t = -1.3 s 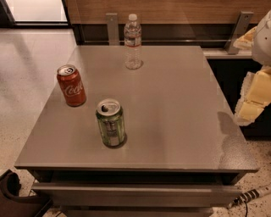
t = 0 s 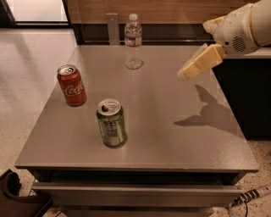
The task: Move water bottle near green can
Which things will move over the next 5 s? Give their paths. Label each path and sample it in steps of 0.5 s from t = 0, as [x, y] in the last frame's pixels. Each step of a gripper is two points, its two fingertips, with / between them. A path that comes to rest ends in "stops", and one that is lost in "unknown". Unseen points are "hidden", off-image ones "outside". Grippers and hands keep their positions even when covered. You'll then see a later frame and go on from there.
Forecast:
robot gripper: [180, 76]/[204, 25] [163, 64]/[194, 17] [155, 58]/[189, 16] [149, 56]/[181, 18] [136, 52]/[167, 23] [129, 49]/[160, 24] [123, 45]/[152, 23] [124, 39]/[138, 28] [123, 37]/[132, 30] [122, 38]/[131, 30] [124, 34]/[133, 27]

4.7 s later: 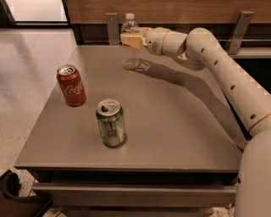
clear plastic water bottle: [130, 43] [135, 38] [144, 30] [157, 25] [166, 27] [165, 51] [163, 75] [161, 95] [156, 106] stops
robot gripper: [121, 38]/[130, 30] [125, 33]/[134, 25] [134, 25]/[143, 17] [147, 19]/[156, 11] [156, 21]/[166, 12] [154, 47]/[164, 35] [152, 72]/[162, 58] [149, 94]/[159, 77] [144, 106]/[154, 89] [143, 108]/[153, 90] [142, 109]/[152, 90]

